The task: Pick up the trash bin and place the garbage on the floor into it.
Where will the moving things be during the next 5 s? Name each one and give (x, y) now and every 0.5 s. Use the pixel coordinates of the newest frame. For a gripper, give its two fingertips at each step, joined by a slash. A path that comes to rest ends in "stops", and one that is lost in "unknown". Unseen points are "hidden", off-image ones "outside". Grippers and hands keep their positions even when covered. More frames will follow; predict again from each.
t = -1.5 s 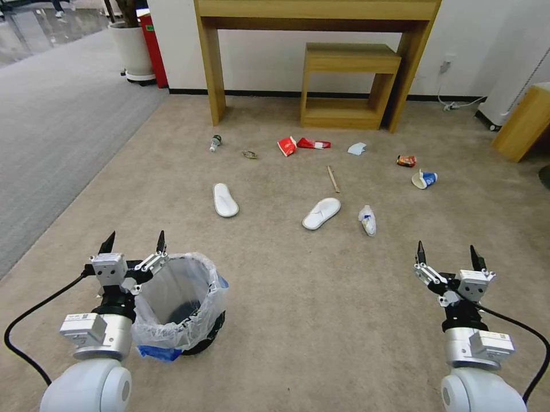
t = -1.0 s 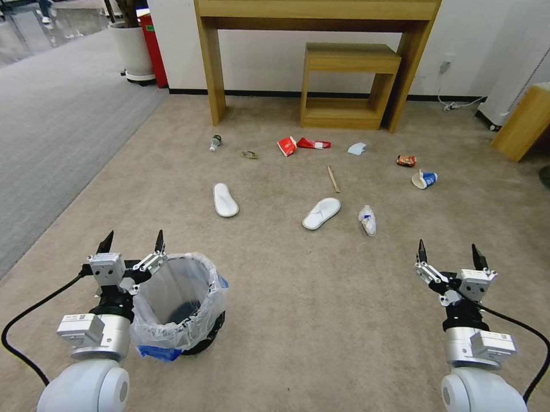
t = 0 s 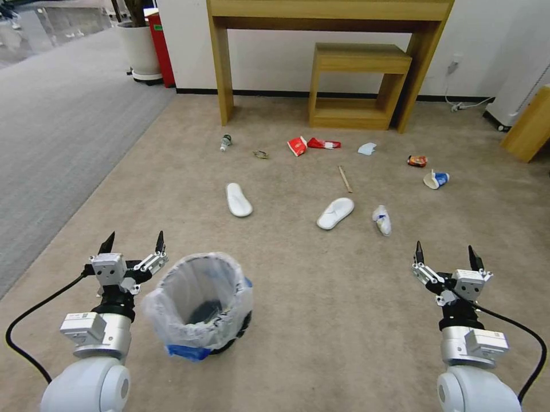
trash bin with plastic liner: (200, 306) (208, 306) (216, 306) (216, 306) (216, 306) (216, 306) (215, 306) (213, 307) (209, 311) (199, 308) (177, 282)
robot's left gripper: (116, 237)/(164, 235) (118, 238)/(166, 236) (166, 270)/(206, 269) (156, 299)/(194, 298) (150, 304)/(187, 303) (157, 307)/(193, 305) (158, 305)/(193, 303) (163, 306)/(184, 303) (172, 307)/(174, 306) (159, 299)/(159, 299) (136, 271)/(136, 271)
robot's right gripper: (470, 249)/(419, 244) (469, 248)/(418, 243) (466, 246)/(415, 242) (459, 243)/(409, 241) (457, 245)/(408, 242) (455, 245)/(406, 242) (456, 245)/(406, 243) (453, 244)/(404, 242) (452, 244)/(404, 242) (454, 241)/(405, 239) (457, 238)/(409, 236)

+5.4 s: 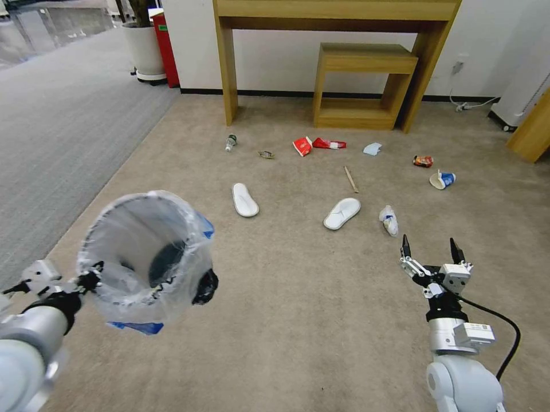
trash bin with plastic liner: (147, 261) (126, 257) (124, 258) (121, 259) (119, 259) (121, 268) (122, 269) (125, 269) (128, 269) (132, 269) (133, 269)
white slipper: (342, 214) (342, 214) (348, 239) (355, 264) (361, 288) (376, 337) (378, 347) stops
white slipper: (245, 200) (245, 200) (242, 223) (239, 245) (236, 268) (232, 312) (231, 320) stops
robot's left gripper: (101, 265)/(101, 265) (81, 264)/(81, 264) (68, 263)/(68, 263) (67, 263)/(67, 263) (73, 266)/(73, 266) (75, 274)/(76, 273) (77, 274)/(77, 274) (82, 274)/(82, 274) (87, 272)/(87, 272) stops
robot's right gripper: (452, 241)/(405, 237) (454, 239)/(406, 237) (457, 238)/(408, 235) (455, 238)/(407, 235) (455, 239)/(406, 236) (456, 238)/(407, 236) (457, 248)/(408, 244) (410, 294)/(374, 283) (391, 327)/(358, 315) (404, 335)/(370, 321) (394, 339)/(362, 327)

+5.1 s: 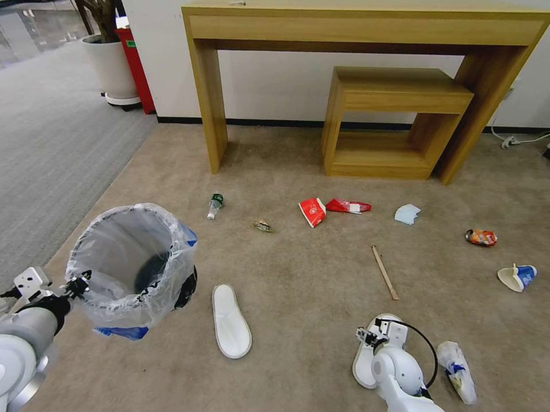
trash bin with plastic liner: (133, 270) (133, 270) (132, 270) (135, 269) (138, 268) (142, 270) (160, 279) (196, 297) (223, 311) (233, 320) (237, 324)
white slipper: (379, 350) (379, 350) (380, 351) (386, 357) (394, 355) (394, 336) (387, 262) (342, 200) (265, 206) (218, 234) (215, 247)
robot's left gripper: (90, 274)/(90, 274) (91, 274)/(91, 274) (89, 274)/(89, 274) (92, 272)/(92, 272) (95, 272)/(95, 272) (96, 272)/(96, 272) (115, 276)/(115, 276) (156, 287)/(156, 286) (186, 299)/(186, 299) (194, 306)/(194, 306) (199, 304)/(200, 304)
robot's right gripper: (394, 341)/(363, 329) (394, 340)/(371, 331) (387, 336)/(379, 333) (397, 345)/(391, 343) (400, 355)/(396, 353) (399, 347)/(399, 347) (396, 244)/(395, 244) (341, 198)/(341, 198) (260, 207)/(260, 208) (216, 239)/(216, 239) (218, 251)/(218, 252)

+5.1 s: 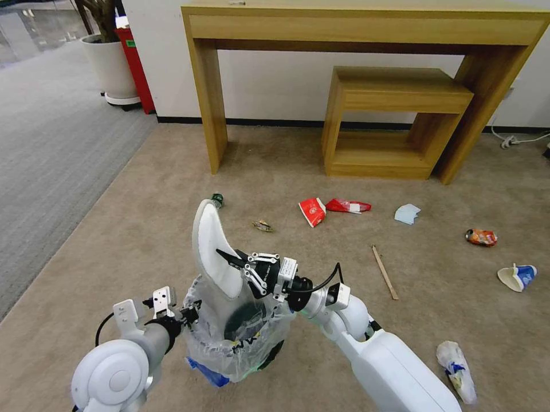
trash bin with plastic liner: (238, 324) (235, 314) (215, 297) (187, 286) (159, 275) (131, 264) (132, 264) (133, 264) stops
white slipper: (217, 249) (231, 316) (213, 301) (186, 292) (158, 284) (131, 275) (131, 275) (132, 276) stops
white slipper: hidden hidden (231, 323) (232, 323) (233, 323) (234, 323) (261, 323) (288, 323) (305, 330) (307, 348) (309, 366)
robot's left gripper: (200, 304)/(201, 304) (199, 299)/(199, 299) (183, 290)/(183, 290) (113, 269)/(113, 269) (77, 268)/(77, 267) (88, 267)/(88, 266) (88, 266)/(88, 266) (90, 267)/(90, 267) (88, 267)/(88, 267) (90, 267)/(90, 267) (94, 269)/(94, 268)
robot's right gripper: (220, 252)/(220, 252) (233, 249)/(222, 271) (263, 231)/(240, 272) (386, 201)/(349, 204) (400, 219)/(361, 216) (399, 222)/(361, 219) (396, 221)/(358, 219) (393, 222)/(355, 220) (392, 222)/(355, 220) (390, 223)/(352, 222) (383, 231)/(346, 230)

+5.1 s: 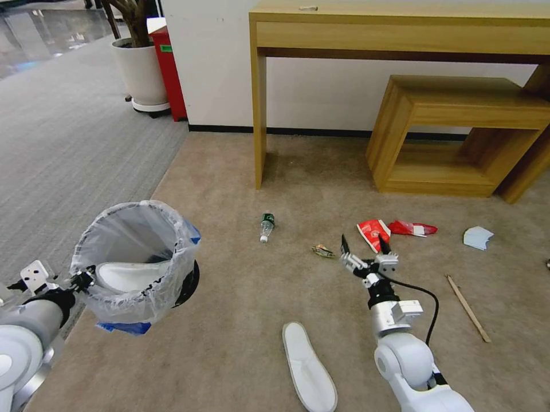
trash bin with plastic liner: (137, 266) (137, 268) (136, 270) (136, 271) (141, 273) (144, 275) (144, 275) (156, 279) (167, 284) (186, 292) (219, 306)
white slipper: (136, 277) (136, 279) (135, 281) (135, 282) (140, 283) (143, 284) (143, 284) (155, 288) (166, 292) (185, 299) (217, 311)
white slipper: (309, 369) (309, 367) (308, 366) (308, 366) (308, 366) (308, 366) (308, 366) (292, 328) (276, 290) (260, 262) (244, 249)
robot's left gripper: (94, 269)/(94, 268) (95, 270)/(95, 270) (92, 271)/(92, 271) (95, 273)/(95, 273) (96, 274)/(97, 274) (102, 274)/(102, 274) (103, 274)/(103, 274) (104, 275)/(104, 275) (120, 279)/(120, 278) (137, 287)/(137, 287) (184, 296)/(185, 296)
robot's right gripper: (379, 237)/(343, 237) (365, 297)/(334, 309) (351, 336)/(321, 349) (341, 347)/(312, 364) (335, 353)/(307, 369) (324, 367)/(295, 382) (324, 365)/(305, 374) (318, 365)/(315, 367) (296, 297)/(295, 297) (271, 282)/(271, 282) (254, 265)/(254, 265)

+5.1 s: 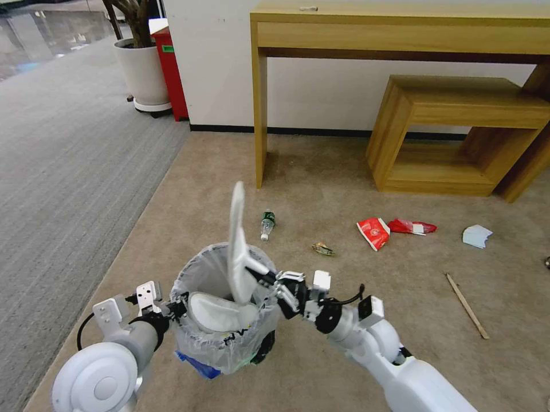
trash bin with plastic liner: (225, 309) (222, 305) (211, 298) (163, 279) (135, 272) (133, 273) (135, 274) (137, 275) (140, 276) stops
white slipper: (223, 313) (220, 309) (208, 302) (161, 286) (134, 281) (132, 282) (134, 283) (136, 284) (138, 285) stops
white slipper: (241, 246) (230, 278) (214, 301) (174, 285) (147, 278) (144, 279) (146, 281) (149, 281) (151, 282) stops
robot's left gripper: (188, 295)/(188, 295) (192, 293)/(192, 293) (169, 284)/(170, 284) (127, 277)/(127, 277) (90, 271)/(90, 270) (88, 273)/(88, 273) (96, 273)/(96, 273) (95, 274)/(95, 273) (96, 274)/(96, 274) (96, 275)/(96, 275) (101, 276)/(101, 276)
robot's right gripper: (246, 271)/(246, 271) (242, 269)/(240, 273) (265, 254)/(252, 279) (338, 222)/(307, 234) (367, 227)/(335, 230) (359, 228)/(328, 232) (363, 228)/(332, 232) (363, 233)/(331, 235) (351, 263)/(321, 274) (357, 295)/(333, 314) (361, 312)/(341, 335)

